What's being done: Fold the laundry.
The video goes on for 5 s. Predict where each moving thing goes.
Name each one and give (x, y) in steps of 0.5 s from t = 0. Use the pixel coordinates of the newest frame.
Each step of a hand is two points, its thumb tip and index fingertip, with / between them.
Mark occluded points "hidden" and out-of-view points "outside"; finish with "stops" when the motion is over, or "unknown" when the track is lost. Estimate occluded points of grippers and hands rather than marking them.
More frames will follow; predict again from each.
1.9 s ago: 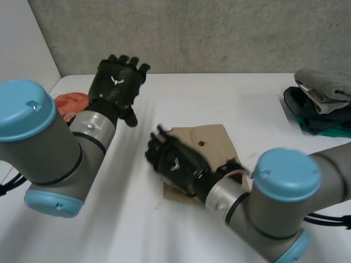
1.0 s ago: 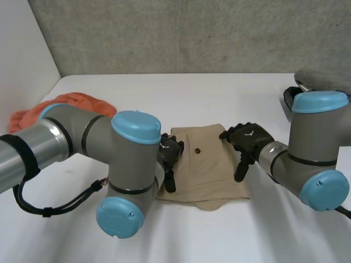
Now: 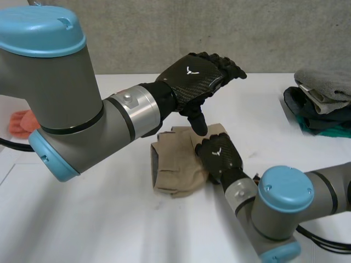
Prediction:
khaki shorts: (189, 160) (249, 56) (324, 81) stops
orange towel: (66, 118) (66, 118) (66, 118) (66, 118) (66, 118) (66, 118) (67, 119) (98, 112) (203, 140) (209, 170) (207, 169)
left robot hand: (202, 133)/(244, 76) (205, 93)/(252, 18) (203, 103)/(245, 33) (207, 106)/(250, 35) (211, 108)/(254, 37) (93, 58)/(94, 0) (61, 127)/(76, 98) (91, 94)/(97, 73) (173, 119)/(183, 91) (150, 155)/(162, 117) (157, 162)/(166, 140)
right robot hand: (212, 179)/(198, 153) (274, 57)/(267, 36) (349, 90)/(346, 70) outside outside (330, 76)/(319, 16) (270, 167)/(245, 122) (275, 171)/(251, 125) (284, 169)/(263, 120) (282, 192)/(261, 146) (271, 185)/(256, 159)

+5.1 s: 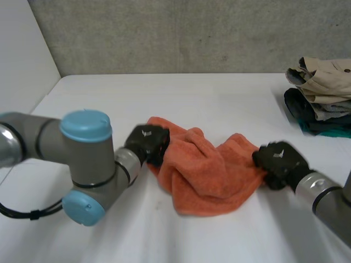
orange towel: (206, 169) (223, 167) (218, 170) (212, 129) (197, 132) (186, 136) (178, 141) (179, 144) (181, 147) (177, 144) (178, 120)
left robot hand: (158, 164)/(167, 145) (147, 146)/(158, 111) (162, 181)/(171, 151) (145, 85)/(150, 63) (128, 90)/(133, 71) (114, 103)/(118, 86) (103, 129)/(106, 112) (111, 139)/(117, 114) (123, 145)/(134, 109) (112, 171)/(123, 140) (100, 128)/(108, 115)
right robot hand: (269, 184)/(256, 162) (295, 134)/(283, 117) (288, 159)/(276, 141) (303, 116)/(290, 99) (271, 110)/(261, 93) (251, 117)/(242, 99) (249, 141)/(238, 121) (246, 151)/(235, 130) (243, 157)/(233, 136) (243, 161)/(231, 140) (254, 129)/(244, 113)

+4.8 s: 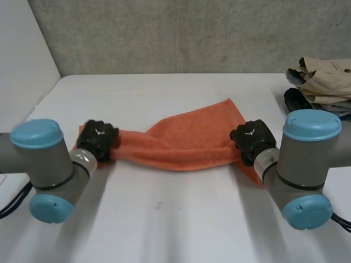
orange towel: (178, 142) (178, 93) (177, 45) (175, 71) (191, 128) (194, 131) (195, 132) (197, 167) (199, 162) (198, 161) (193, 156)
left robot hand: (108, 159)/(116, 144) (91, 88)/(97, 79) (74, 17)/(79, 15) (90, 80)/(95, 61) (101, 144)/(109, 125) (96, 140)/(104, 121) (86, 145)/(98, 124) (85, 167)/(104, 146) (105, 144)/(118, 125) (101, 140)/(115, 119) (100, 128)/(112, 107)
right robot hand: (245, 161)/(234, 140) (265, 89)/(257, 78) (286, 17)/(280, 15) (269, 89)/(263, 64) (269, 160)/(267, 137) (283, 169)/(279, 149) (310, 152)/(300, 137) (310, 174)/(290, 153) (300, 155)/(284, 121) (298, 179)/(283, 150) (294, 168)/(281, 141)

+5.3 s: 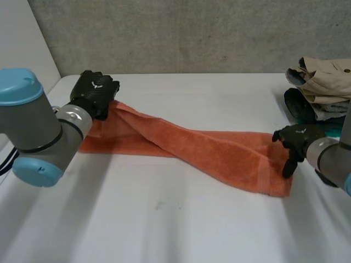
orange towel: (188, 150) (184, 148) (186, 153) (195, 161) (179, 128) (167, 128) (163, 132) (163, 132) (163, 126) (170, 140) (163, 130)
left robot hand: (104, 117)/(115, 96) (97, 111)/(108, 89) (94, 116)/(104, 94) (97, 135)/(106, 116) (92, 130)/(100, 111) (80, 152)/(93, 118) (66, 168)/(76, 136) (69, 163)/(75, 138) (58, 145)/(62, 128) (46, 153)/(58, 133) (53, 90)/(62, 68)
right robot hand: (286, 175)/(274, 139) (275, 172)/(266, 148) (278, 167)/(267, 151) (295, 159)/(277, 143) (273, 141)/(261, 122) (261, 161)/(248, 138) (262, 170)/(248, 146) (263, 170)/(249, 146) (266, 164)/(252, 140) (301, 173)/(275, 149) (297, 112)/(279, 79)

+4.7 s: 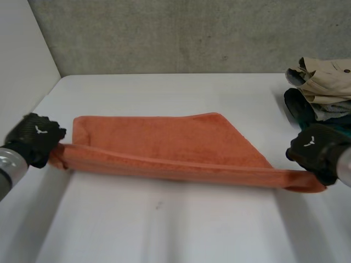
orange towel: (174, 152) (155, 115) (156, 128) (156, 127) (156, 124) (152, 116) (183, 145) (183, 51) (175, 87) (174, 130) (173, 130)
left robot hand: (42, 164)/(60, 140) (60, 41)/(64, 20) (69, 76)/(75, 54) (73, 75)/(79, 52) (74, 76)/(80, 53) (68, 79)/(74, 56) (74, 131)/(89, 112) (63, 46)/(70, 26) (72, 108)/(83, 82) (71, 157)/(87, 127) (72, 167)/(83, 145)
right robot hand: (322, 180)/(290, 157) (281, 66)/(271, 27) (194, 191)/(184, 146) (165, 195)/(155, 156) (163, 178)/(154, 152) (221, 121)/(208, 97) (284, 136)/(265, 115) (301, 31)/(292, 24) (282, 99)/(273, 74) (279, 158)/(266, 134) (280, 160)/(267, 136)

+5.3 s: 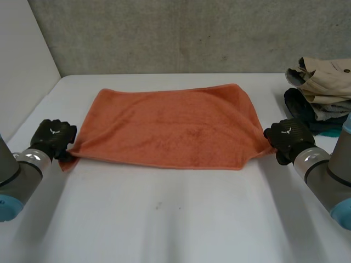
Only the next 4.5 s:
orange towel: (172, 129) (181, 143) (188, 114) (183, 64) (177, 119) (183, 175) (181, 168) (180, 163) (183, 162) (227, 171)
left robot hand: (70, 158)/(73, 140) (49, 152)/(56, 133) (40, 93)/(48, 77) (52, 35)/(56, 23) (76, 133)/(82, 114) (44, 183)/(67, 159) (66, 158)/(88, 124) (86, 141)/(105, 99) (91, 154)/(110, 107) (89, 150)/(107, 101)
right robot hand: (280, 161)/(267, 137) (317, 154)/(302, 135) (338, 90)/(324, 80) (318, 30)/(309, 20) (284, 134)/(271, 113) (333, 169)/(309, 146) (311, 156)/(290, 122) (295, 151)/(279, 114) (313, 172)/(303, 157) (306, 134)/(290, 114)

